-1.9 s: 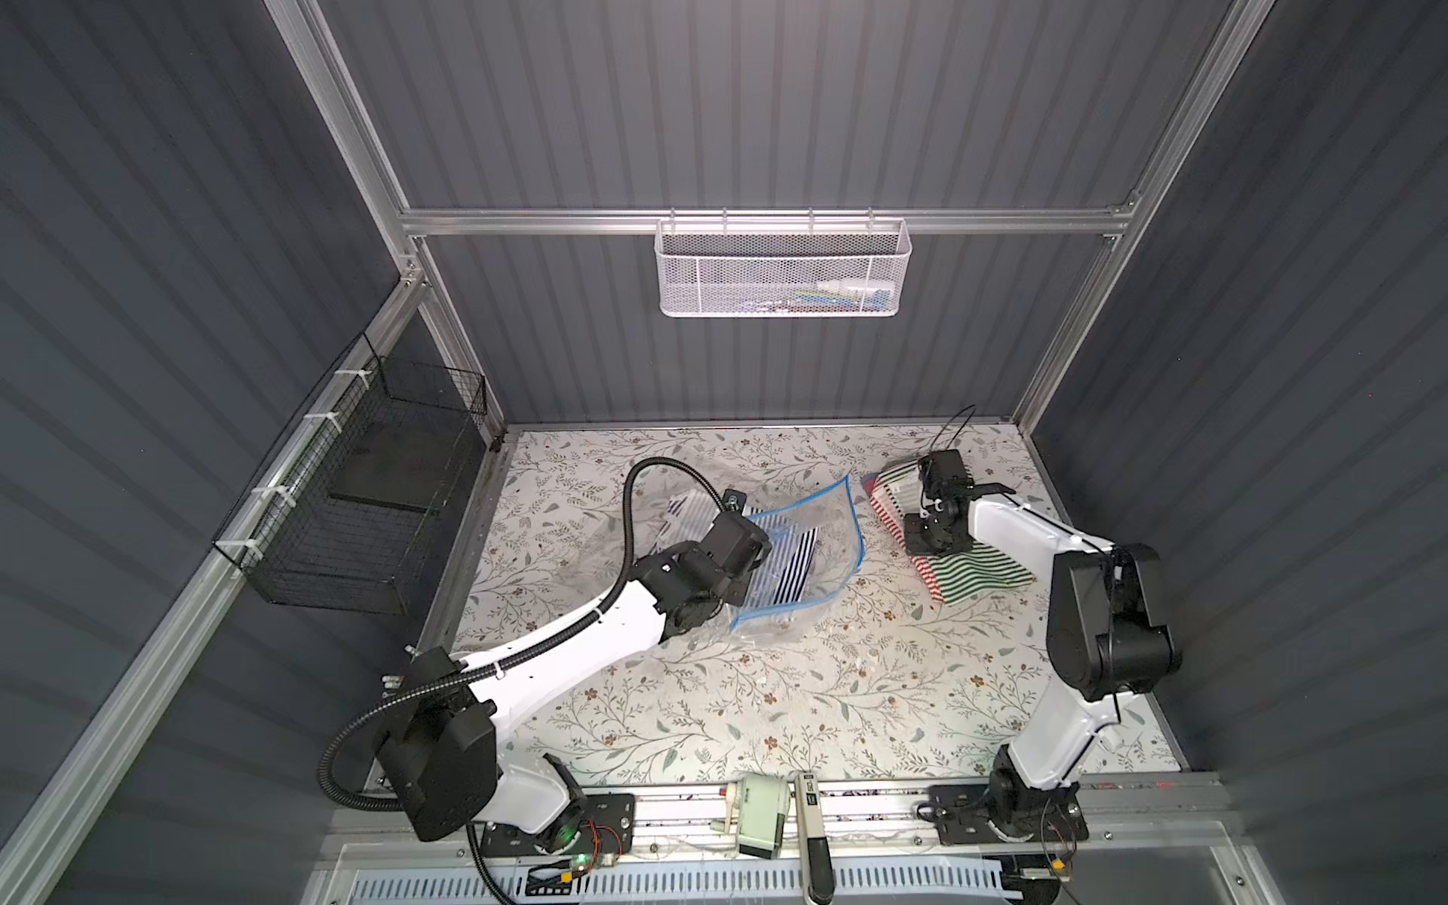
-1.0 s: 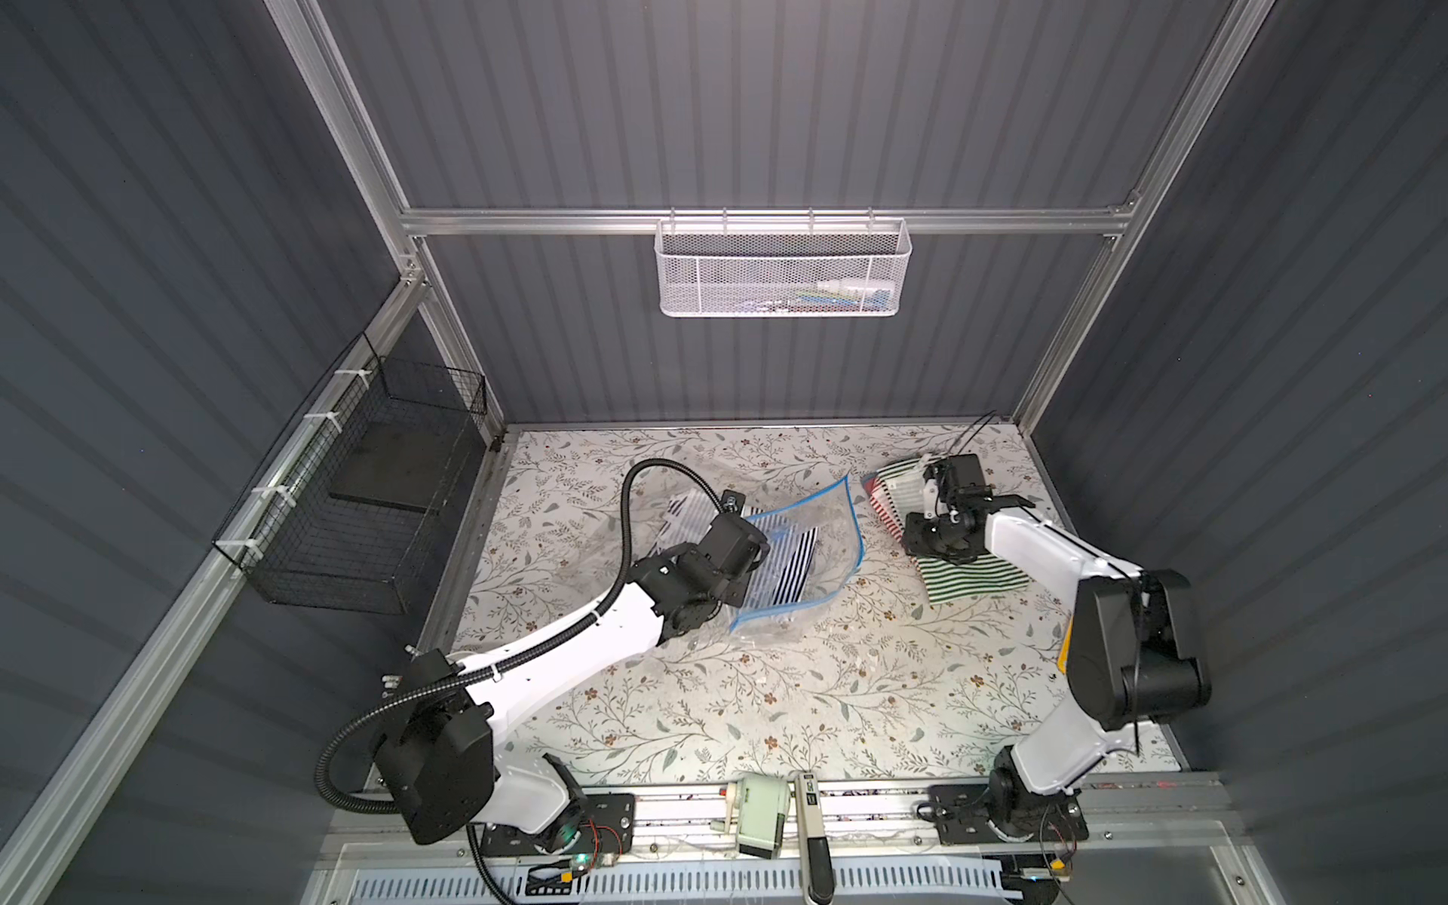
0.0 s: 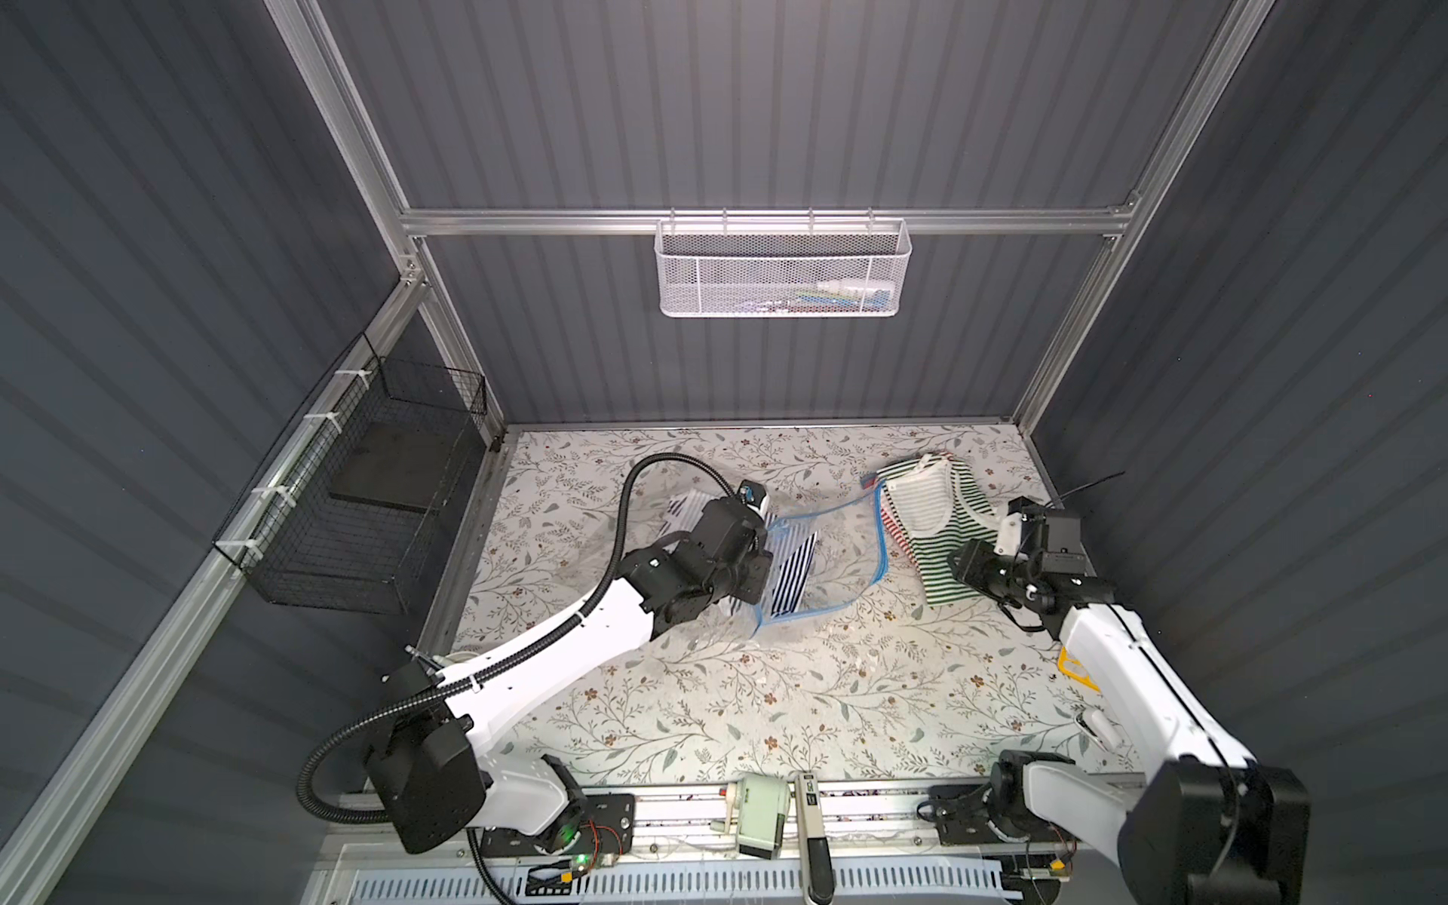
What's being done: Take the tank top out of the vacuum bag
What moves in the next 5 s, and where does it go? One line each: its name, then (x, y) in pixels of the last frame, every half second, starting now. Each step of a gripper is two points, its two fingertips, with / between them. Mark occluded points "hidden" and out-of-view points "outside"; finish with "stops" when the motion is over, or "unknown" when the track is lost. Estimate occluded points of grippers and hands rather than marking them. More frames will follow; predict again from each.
right gripper: (955, 563)/(959, 575) (871, 554)/(875, 564) (829, 567)/(833, 577) (803, 588)/(806, 600) (803, 588)/(806, 601) (803, 588)/(806, 602) (799, 588)/(802, 602) stops

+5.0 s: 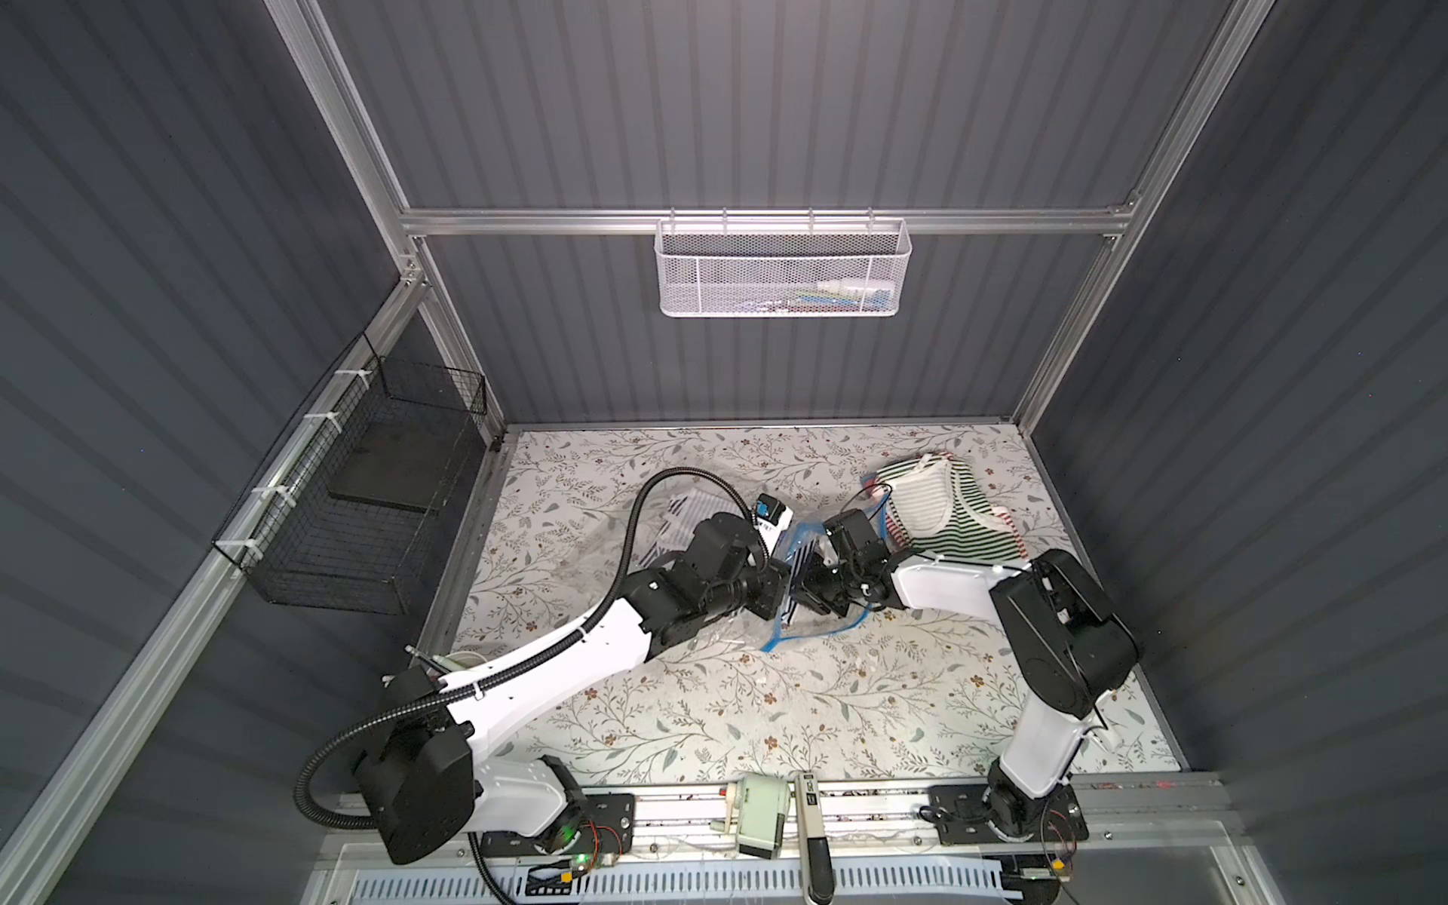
navy and white striped tank top: (742, 552) (742, 552) (742, 552) (744, 553) (753, 560) (760, 565) (762, 568) (758, 568) (762, 564) (768, 554) (790, 550)
left gripper: (774, 606)/(781, 606) (774, 606)/(781, 606) (774, 606)/(781, 606) (774, 606)/(781, 606) (774, 605)/(781, 605) (774, 604)/(781, 604) (774, 604)/(781, 604) (774, 604)/(781, 604) (770, 594)/(777, 594) (779, 563)/(786, 563) (774, 570)/(781, 570)
right gripper: (792, 584)/(796, 600) (790, 581)/(795, 597) (789, 578)/(793, 593) (789, 576)/(793, 587) (797, 574)/(800, 582) (801, 580)/(803, 587) (800, 591)/(802, 598) (795, 588)/(798, 594) (800, 568)/(802, 575) (799, 548)/(801, 555) (819, 518)/(821, 525)

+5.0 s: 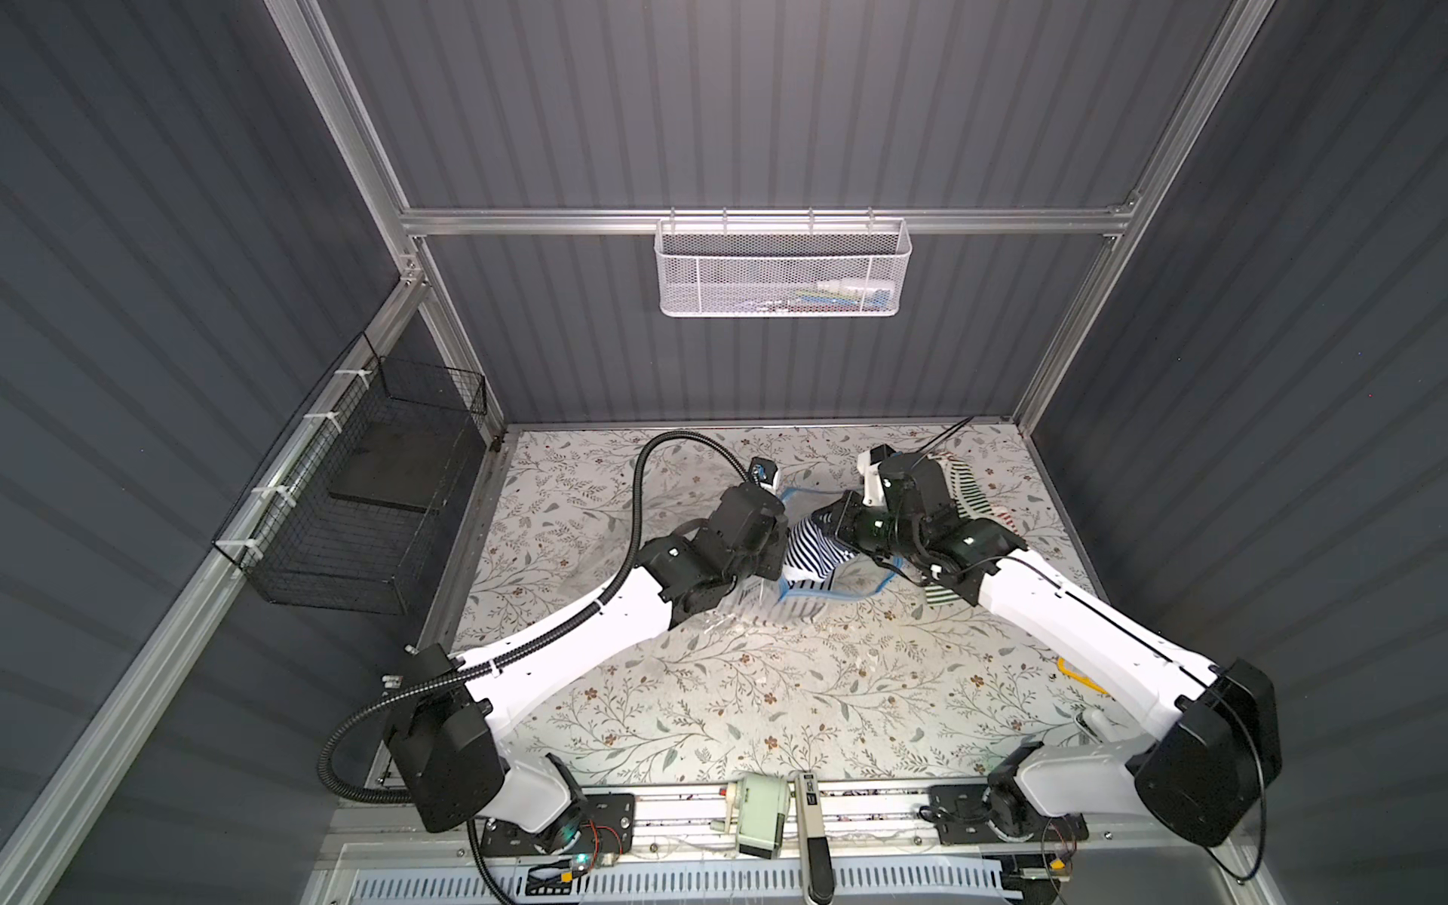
navy and white striped tank top: (790, 550) (826, 537) (866, 529) (919, 523) (964, 516) (991, 511) (999, 495) (1006, 478) (1003, 462) (1000, 445) (994, 426)
left gripper: (774, 570)/(781, 570) (772, 579)/(779, 579) (771, 585)/(778, 585) (771, 586)/(778, 586) (769, 588)/(776, 588) (760, 591)/(767, 591) (755, 591)/(762, 591) (752, 591)/(759, 591) stops
right gripper: (819, 518)/(821, 525) (854, 497)/(857, 504) (893, 482)/(895, 489) (944, 473)/(946, 480) (998, 473)/(1000, 480) (1029, 466)/(1032, 473) (1029, 454)/(1031, 461) (1026, 440)/(1028, 446) (1019, 428)/(1022, 434) (1018, 414)/(1020, 421) (1015, 400)/(1017, 406)

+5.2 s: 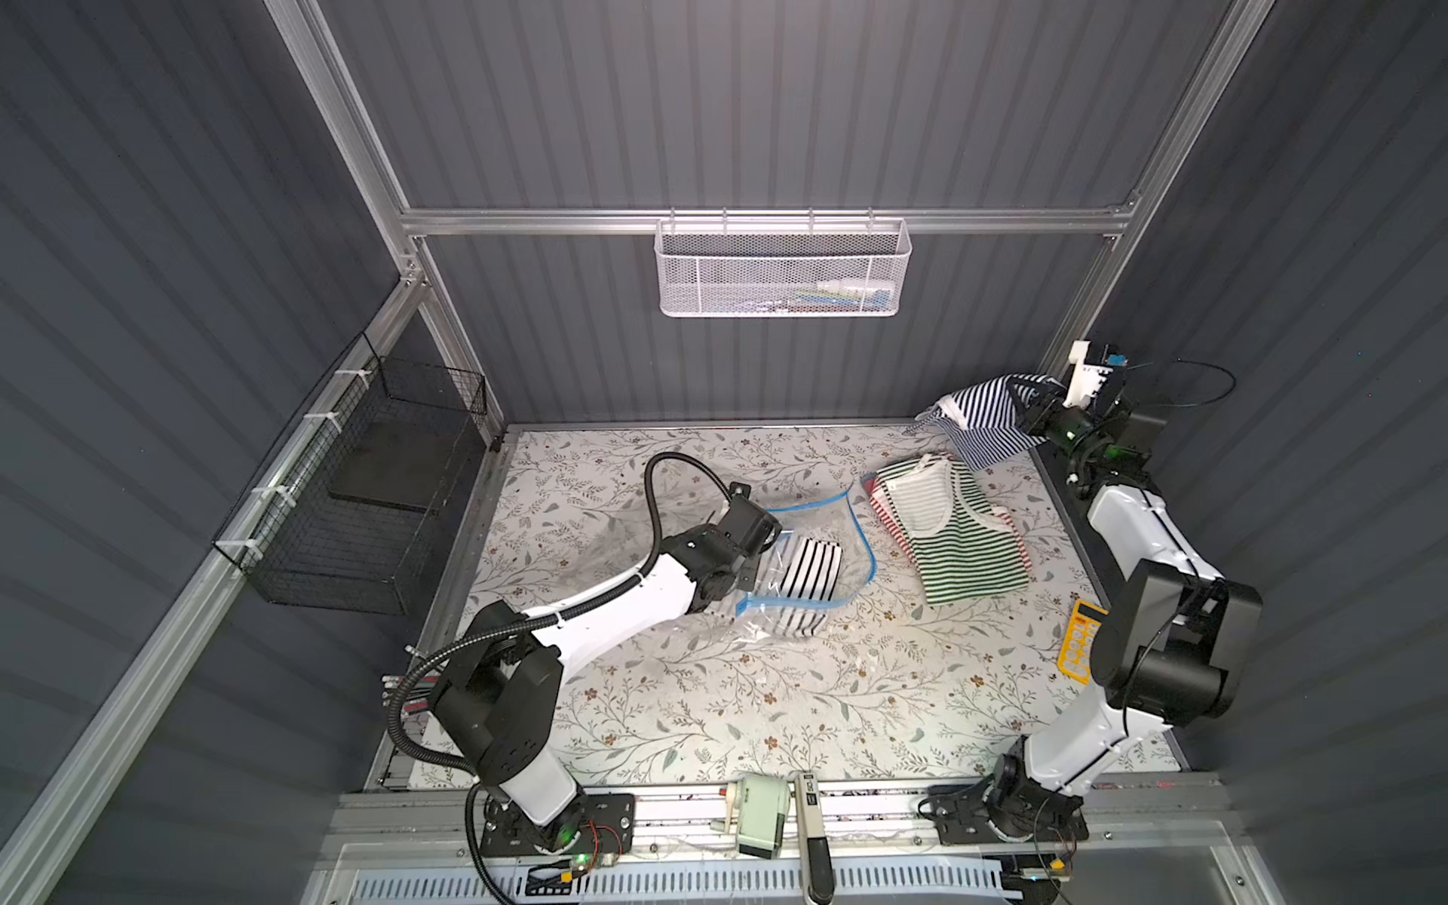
navy and white striped tank top: (991, 419) (979, 439) (971, 462) (964, 481) (958, 500) (952, 517) (952, 524) stops
right gripper: (1014, 394)/(1016, 400) (1004, 418)/(1006, 425) (995, 446)/(998, 452) (994, 480)/(996, 487) (992, 515)/(995, 522) (992, 546)/(994, 555) (997, 560)/(999, 583) (951, 543)/(955, 561) (912, 514)/(921, 518) (901, 509)/(909, 514) (891, 495)/(901, 500)

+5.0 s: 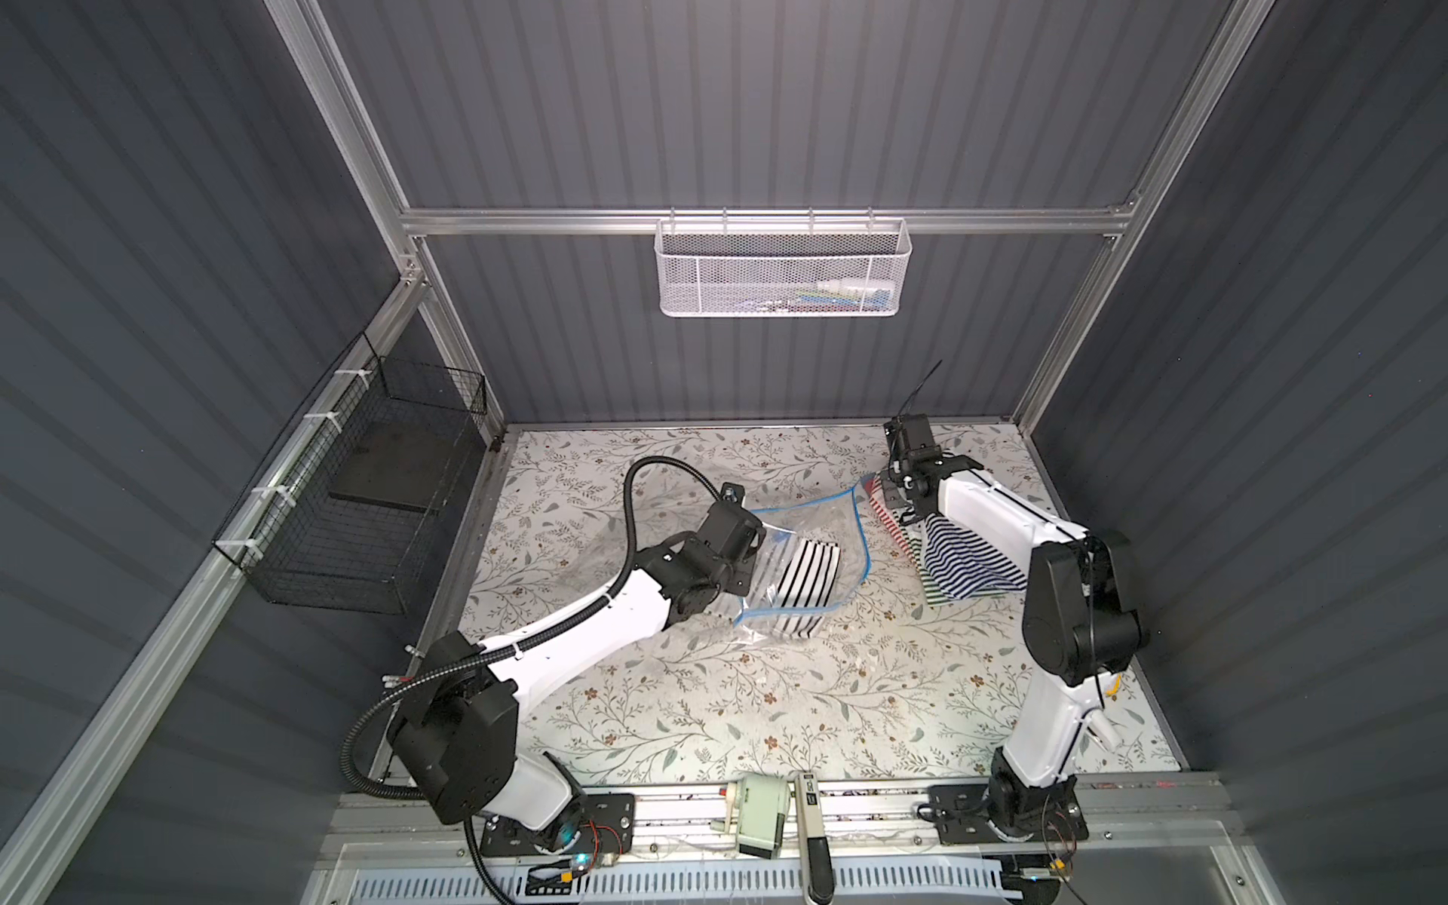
left gripper: (740, 588)/(747, 588) (740, 588)/(747, 588) (740, 589)/(747, 589) (739, 591)/(746, 591) (738, 593)/(744, 593) (738, 593)/(744, 593) (737, 593)/(744, 593) (736, 594)/(743, 594) (735, 595)/(742, 595) (753, 599)/(760, 599) (776, 603)/(783, 603)
right gripper: (891, 495)/(901, 500) (886, 518)/(895, 523) (892, 517)/(901, 521) (895, 512)/(904, 517) (889, 516)/(898, 520) (886, 513)/(895, 517) (889, 519)/(898, 525) (898, 532)/(905, 540) (906, 545)/(913, 556) (872, 555)/(878, 566) (828, 564)/(833, 575)

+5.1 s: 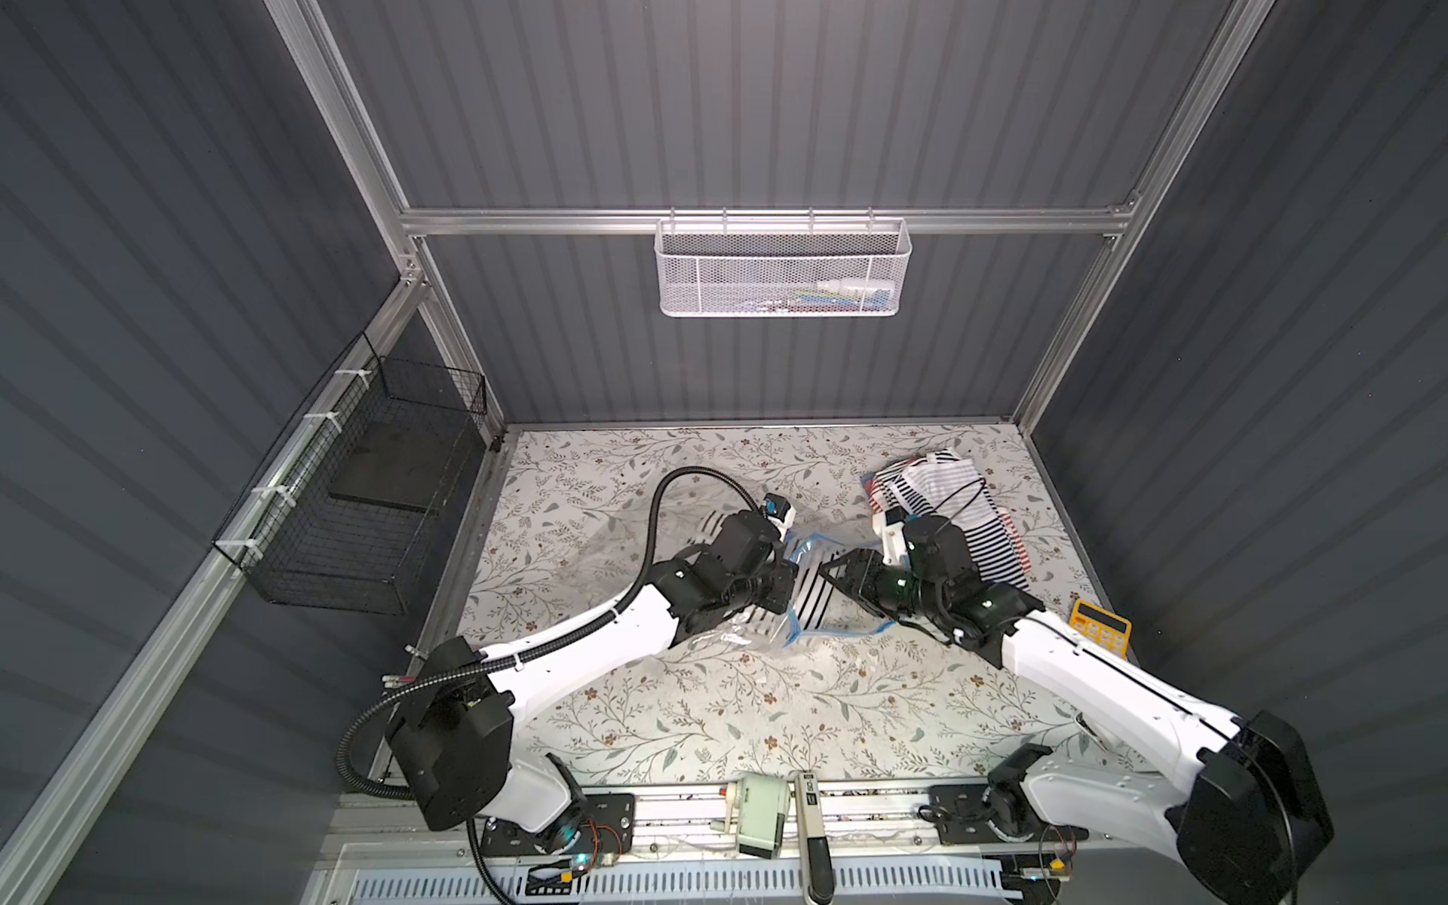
white tank top with black stripes: (771, 572) (771, 572) (771, 572) (771, 572) (769, 571) (769, 569) (773, 568) (778, 566) (804, 574) (830, 584) (833, 584)
right gripper: (819, 566)/(823, 577) (816, 586)/(822, 600) (814, 594)/(822, 611) (817, 590)/(826, 609) (815, 583)/(822, 600) (810, 574)/(814, 587) (810, 560)/(813, 569) (810, 545)/(812, 552) (841, 564)/(843, 570) (873, 595)/(876, 602) (869, 595)/(871, 602)

